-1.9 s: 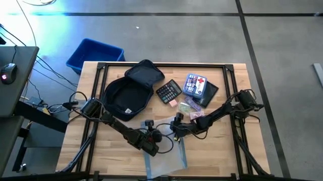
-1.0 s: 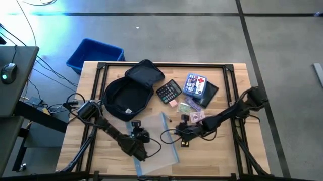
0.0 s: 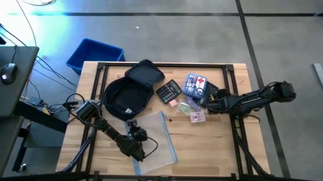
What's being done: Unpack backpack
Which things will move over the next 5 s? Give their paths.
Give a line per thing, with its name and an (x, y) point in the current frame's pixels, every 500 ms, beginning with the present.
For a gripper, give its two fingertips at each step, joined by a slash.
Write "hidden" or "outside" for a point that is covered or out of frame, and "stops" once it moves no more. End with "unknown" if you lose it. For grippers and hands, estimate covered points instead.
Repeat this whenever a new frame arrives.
translucent zipper pouch with blue edges: (151, 143) (152, 142) (152, 140) (147, 132) (147, 132) (147, 132) (147, 132) (145, 132) (141, 131) (139, 130) (138, 130)
black calculator: (169, 92) (169, 92) (169, 92) (169, 92) (169, 92) (169, 92) (172, 95) (181, 112) (181, 127) (182, 133) (182, 134)
robot's left gripper: (140, 127)/(140, 127) (145, 121)/(145, 121) (143, 147)/(143, 147) (131, 131)/(131, 131) (136, 133)/(136, 133) (143, 123)/(143, 123) (144, 122)/(144, 122) (161, 137)/(161, 139) (164, 145)/(164, 149) (152, 156)/(153, 160) (151, 152)/(152, 157)
robot's right gripper: (215, 95)/(223, 94) (197, 99)/(205, 95) (182, 116)/(185, 108) (176, 112)/(181, 105) (178, 87)/(184, 83) (171, 92)/(175, 89) (178, 85)/(179, 85) (191, 110)/(191, 110) (193, 127)/(193, 127) (191, 129)/(191, 129) (191, 129)/(191, 129)

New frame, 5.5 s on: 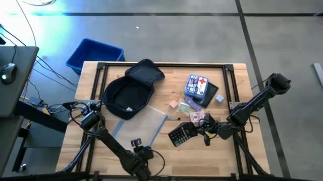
translucent zipper pouch with blue edges: (138, 130) (135, 130) (134, 130) (133, 129) (135, 128) (139, 125) (147, 127) (153, 130) (156, 131) (157, 131) (159, 133)
small black backpack: (133, 90) (133, 90) (133, 90) (133, 90) (133, 91) (135, 91) (138, 93) (142, 94) stops
black calculator: (182, 134) (182, 134) (182, 135) (182, 135) (182, 136) (180, 139) (171, 143) (167, 147) (170, 147) (169, 147) (164, 142)
robot's left gripper: (145, 149)/(146, 153) (138, 153)/(138, 153) (137, 153)/(138, 160) (129, 147)/(130, 151) (123, 140)/(124, 141) (135, 137)/(135, 137) (149, 140)/(149, 140) (157, 148)/(157, 148) (157, 149)/(157, 149) (157, 149)/(157, 149) (160, 157)/(160, 157)
robot's right gripper: (192, 130)/(192, 129) (192, 130)/(192, 129) (192, 130)/(192, 130) (192, 130)/(192, 130) (192, 130)/(192, 130) (191, 134)/(191, 134) (178, 139)/(178, 138) (173, 138)/(173, 137) (176, 139)/(177, 133) (186, 165)/(183, 160) (164, 144)/(164, 143)

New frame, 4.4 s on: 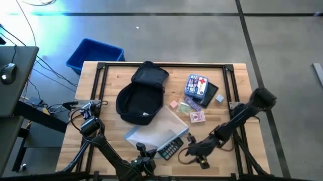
translucent zipper pouch with blue edges: (156, 131) (158, 132) (159, 135) (157, 137) (154, 140) stops
small black backpack: (142, 94) (142, 95) (141, 95) (140, 95) (134, 95) stops
black calculator: (170, 148) (165, 142) (162, 140) (159, 138) (156, 136) stops
robot's left gripper: (157, 149)/(157, 149) (159, 154)/(159, 154) (159, 158)/(159, 158) (161, 162)/(161, 162) stops
robot's right gripper: (188, 162)/(185, 156) (166, 144)/(166, 144) (173, 152)/(173, 151) (166, 144)/(166, 144) (167, 148)/(167, 148) (193, 125)/(193, 123) (193, 125)/(193, 120) (191, 131)/(190, 123) (192, 131)/(190, 120) (191, 132)/(188, 120) (191, 134)/(189, 122)

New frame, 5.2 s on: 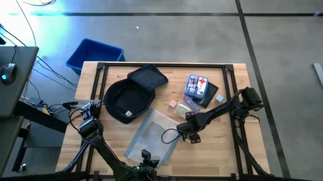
pink deck of playing cards: hidden hidden (178, 151) (171, 145) hidden hidden hidden hidden hidden hidden hidden
robot's left gripper: (160, 160)/(160, 160) (160, 159)/(160, 159) (164, 155)/(164, 155) (169, 159)/(169, 159) (169, 160)/(169, 160) (163, 158)/(163, 158) (158, 164)/(158, 164) (159, 162)/(159, 162) stops
robot's right gripper: (192, 135)/(189, 124) (195, 138)/(194, 129) (180, 158)/(178, 148) (174, 153)/(172, 144) (159, 145)/(159, 133) (166, 152)/(165, 140) (172, 160)/(168, 151) (168, 160)/(168, 159) (164, 156)/(163, 154) (165, 158)/(162, 152) (168, 159)/(164, 151)

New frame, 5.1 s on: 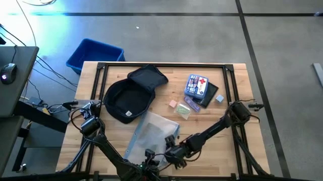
translucent zipper pouch with blue edges: (152, 140) (152, 139) (152, 139) (152, 138) (149, 141) (145, 144) (143, 146) (143, 145) (143, 145) (144, 145) (148, 148)
black calculator: (152, 135) (153, 134) (153, 134) (153, 134) (150, 137) (146, 140) (143, 142) (143, 142) (143, 141) (144, 141) (148, 144)
clear packet with green contents: (183, 111) (183, 111) (183, 111) (183, 111) (183, 111) (183, 111) (183, 111) (182, 111) (181, 111) (175, 131) hidden
robot's left gripper: (160, 161)/(160, 161) (160, 162)/(160, 162) (159, 162)/(159, 162) (157, 162)/(157, 162) (159, 164)/(159, 164) (159, 164)/(159, 164) (154, 167)/(154, 167) (155, 165)/(155, 165) (155, 164)/(155, 164) (156, 162)/(156, 162) (161, 168)/(161, 168)
robot's right gripper: (171, 159)/(167, 150) (169, 159)/(165, 150) (170, 156)/(165, 143) (171, 155)/(168, 146) (152, 150)/(152, 140) (152, 153)/(151, 140) (170, 155)/(167, 143) (182, 120)/(184, 111) (182, 118)/(186, 111) (180, 128)/(180, 128) (160, 150)/(160, 149)

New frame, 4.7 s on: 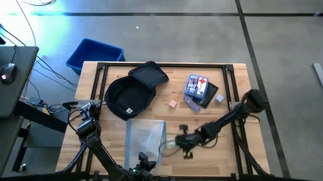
translucent zipper pouch with blue edges: (145, 145) (150, 151) (148, 151) (149, 151) (149, 150) (149, 149) (149, 149) (150, 148) (149, 148) (149, 148) (145, 148)
black calculator: (145, 141) (150, 146) (149, 146) (150, 146) (150, 145) (150, 144) (150, 143) (150, 142) (149, 142) (149, 142) (144, 143)
slim purple case: (192, 104) (192, 104) (192, 104) (192, 104) (192, 104) (192, 105) (187, 117) (179, 144) hidden hidden hidden
robot's left gripper: (157, 162)/(157, 162) (161, 172)/(161, 172) (160, 174)/(160, 174) (159, 172)/(159, 172) (160, 170)/(160, 170) (160, 170)/(160, 170) (160, 168)/(160, 168) (162, 165)/(162, 165) (161, 166)/(161, 166) stops
robot's right gripper: (176, 143)/(176, 143) (153, 151)/(152, 149) (159, 153)/(157, 144) (183, 132)/(183, 125) (193, 111)/(197, 105) (195, 111)/(198, 107) (193, 121)/(193, 121) (180, 146)/(180, 146) (156, 144)/(156, 140) (169, 146)/(168, 139) (158, 142)/(157, 140)

